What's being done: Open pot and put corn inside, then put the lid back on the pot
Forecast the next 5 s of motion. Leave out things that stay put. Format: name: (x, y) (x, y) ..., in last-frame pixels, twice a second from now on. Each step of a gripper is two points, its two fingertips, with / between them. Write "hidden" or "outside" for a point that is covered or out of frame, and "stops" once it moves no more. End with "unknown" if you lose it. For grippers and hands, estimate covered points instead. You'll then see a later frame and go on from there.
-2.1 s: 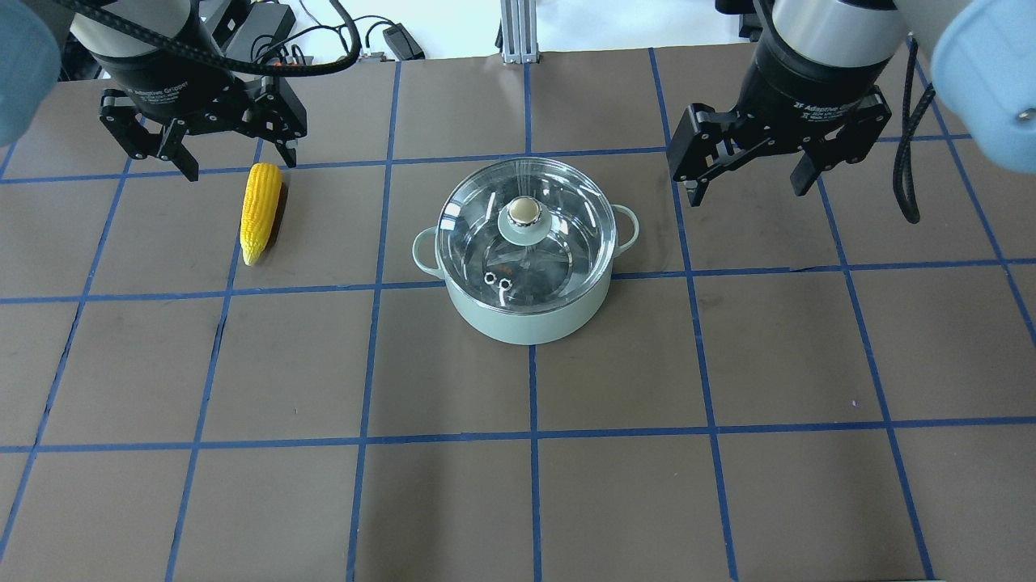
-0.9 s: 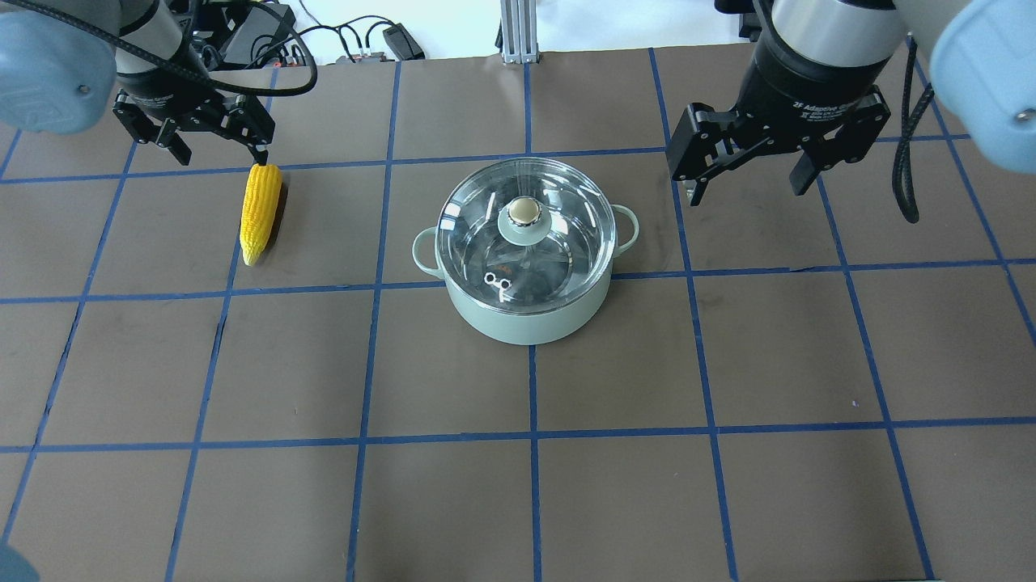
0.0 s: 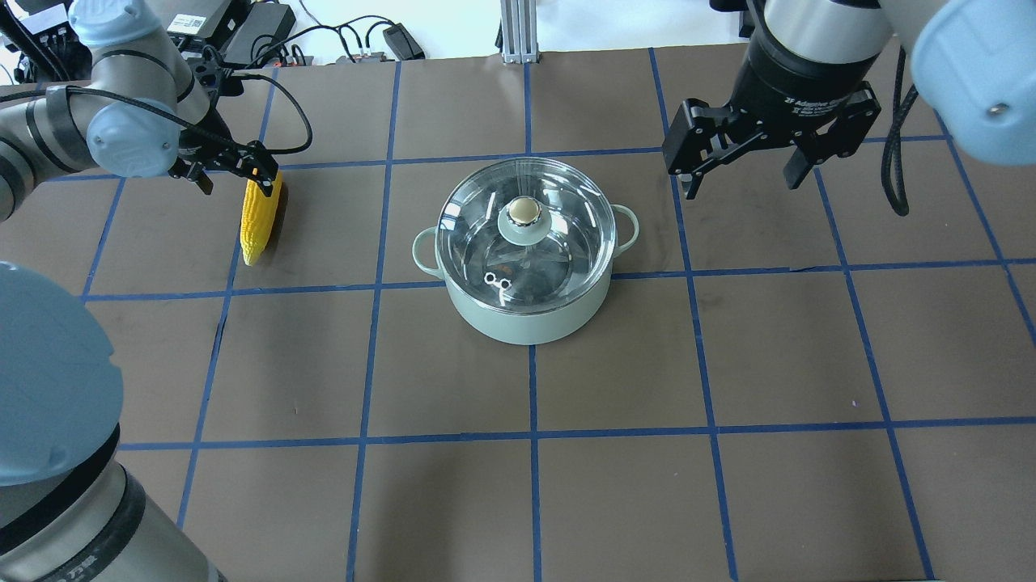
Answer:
yellow corn cob: (261, 213) (261, 213) (261, 213) (259, 209) (235, 188) (242, 164) (306, 145) (371, 151) (475, 194) (513, 226) (520, 243)
glass pot lid with knob: (526, 234) (526, 234) (526, 234) (526, 234) (526, 234) (529, 229) (553, 210) (682, 190) (792, 206) stops
robot's left gripper: (213, 190)/(268, 191) (233, 210)/(283, 214) (243, 217)/(285, 221) (249, 215)/(272, 218) (221, 197)/(245, 200) (230, 174)/(251, 176) (298, 154)/(322, 155) (373, 160)/(396, 159) (475, 197)/(499, 198) (509, 231)/(533, 233) (513, 244)/(535, 246)
robot's right gripper: (690, 195)/(783, 185) (593, 152)/(676, 155) (495, 185)/(565, 191) (491, 211)/(555, 215) (496, 217)/(551, 220) (510, 214)/(545, 215) (525, 189)/(563, 191) (696, 152)/(744, 151) (773, 173)/(822, 170) stops

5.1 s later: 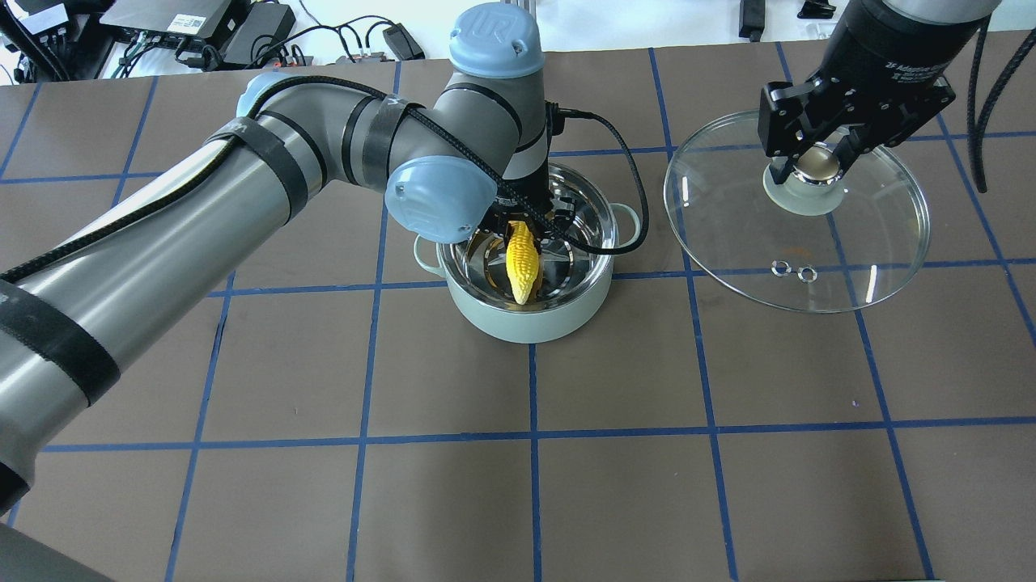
glass pot lid with knob: (796, 212) (795, 213) (766, 210) (674, 199) (602, 198) (570, 213) (537, 228) (526, 233) stops
robot's left gripper: (512, 245)/(537, 247) (496, 239)/(549, 245) (475, 236)/(540, 242) (351, 182)/(417, 181) (248, 163)/(323, 161) (228, 146)/(307, 143) (222, 144)/(302, 143) (214, 144)/(295, 145) stops
robot's right gripper: (776, 177)/(825, 173) (774, 178)/(823, 175) (772, 179)/(821, 175) (729, 169)/(775, 165) (561, 176)/(600, 174) (513, 200)/(549, 198) (510, 215)/(546, 213) stops

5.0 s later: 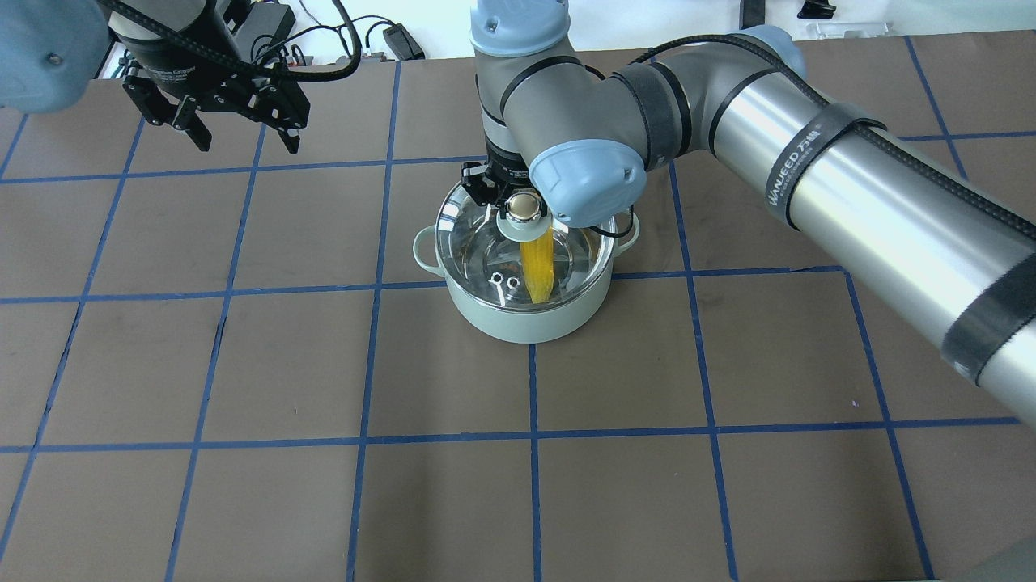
robot's left gripper: (212, 146)/(293, 147) (213, 146)/(293, 147) (213, 146)/(293, 147) (215, 148)/(295, 149) (219, 150)/(298, 150) (238, 148)/(316, 144) (238, 150)/(317, 146) stops
robot's right gripper: (506, 218)/(541, 216) (506, 214)/(541, 212) (506, 215)/(541, 213) (508, 219)/(543, 216) (508, 221)/(545, 219) (498, 206)/(563, 202) (595, 170)/(679, 165) (687, 171)/(781, 167) stops

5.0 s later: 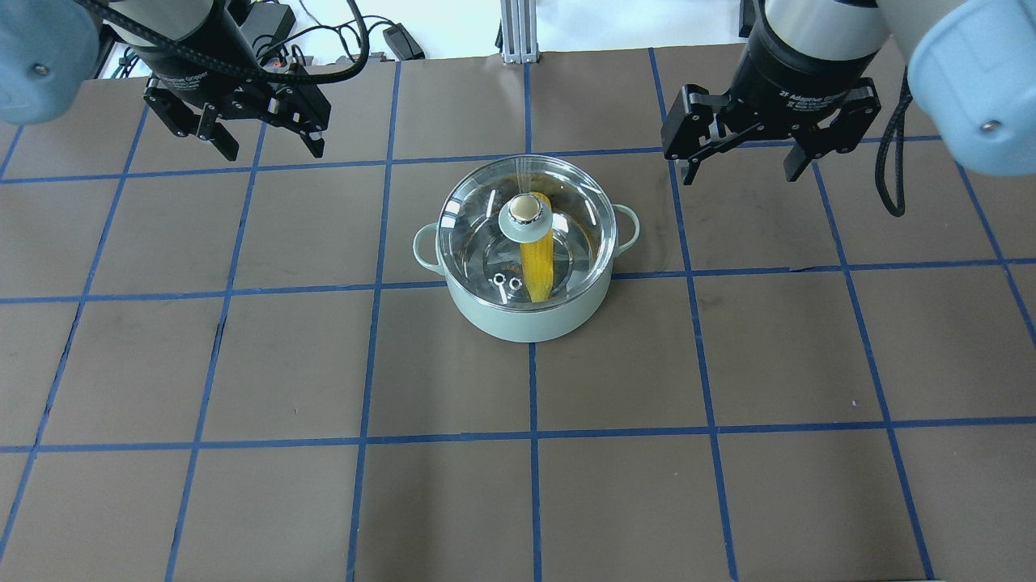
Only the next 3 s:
robot's left gripper: (240, 155)/(318, 152) (235, 171)/(315, 167) (235, 176)/(314, 173) stops

